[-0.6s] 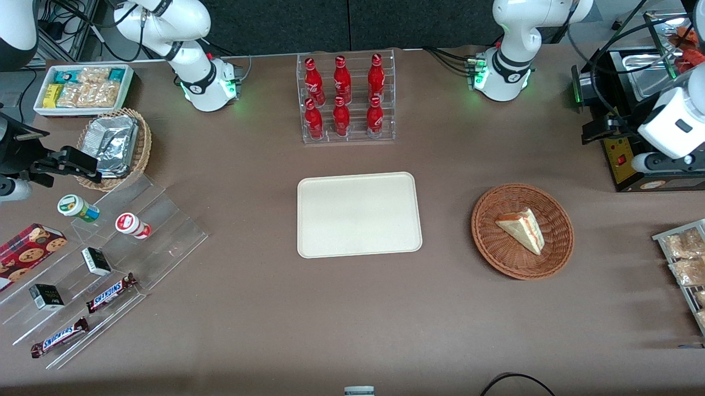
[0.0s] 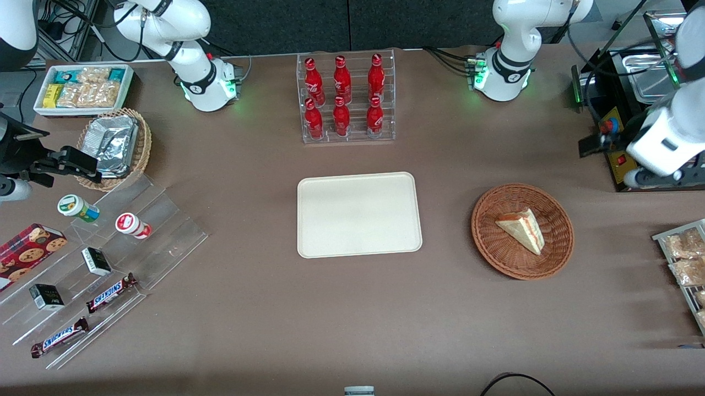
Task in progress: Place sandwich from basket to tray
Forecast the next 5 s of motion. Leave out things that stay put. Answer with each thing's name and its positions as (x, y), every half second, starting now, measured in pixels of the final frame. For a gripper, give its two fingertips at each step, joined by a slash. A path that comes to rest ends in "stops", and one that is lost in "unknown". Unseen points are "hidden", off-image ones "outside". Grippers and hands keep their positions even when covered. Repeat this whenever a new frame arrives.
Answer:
wrapped triangular sandwich: (522, 229) (522, 229) (522, 229) (522, 229) (522, 229) (522, 230) (518, 220) (465, 210) (395, 212) (364, 216) (360, 213)
gripper: (582, 153)/(627, 150) (549, 204)/(580, 187) (531, 220)/(551, 198) (521, 220)/(540, 199) (516, 228)/(532, 206) (517, 227)/(526, 215) (516, 214)/(520, 210) (463, 192)/(468, 189) (388, 192)/(393, 190) (359, 201)/(363, 200) (347, 201)/(352, 200)

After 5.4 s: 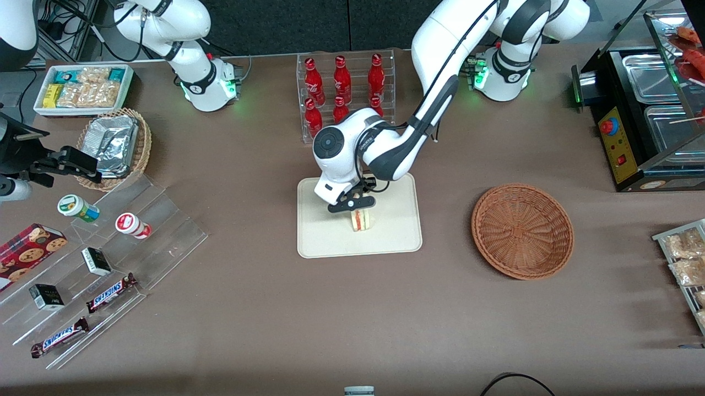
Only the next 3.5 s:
gripper: (356, 197)/(360, 196) (348, 198)/(367, 194) (382, 195)/(415, 182) (470, 181)/(510, 165) (540, 161)/(585, 153) (568, 145)/(613, 143) (577, 145)/(622, 144) (581, 145)/(627, 144)

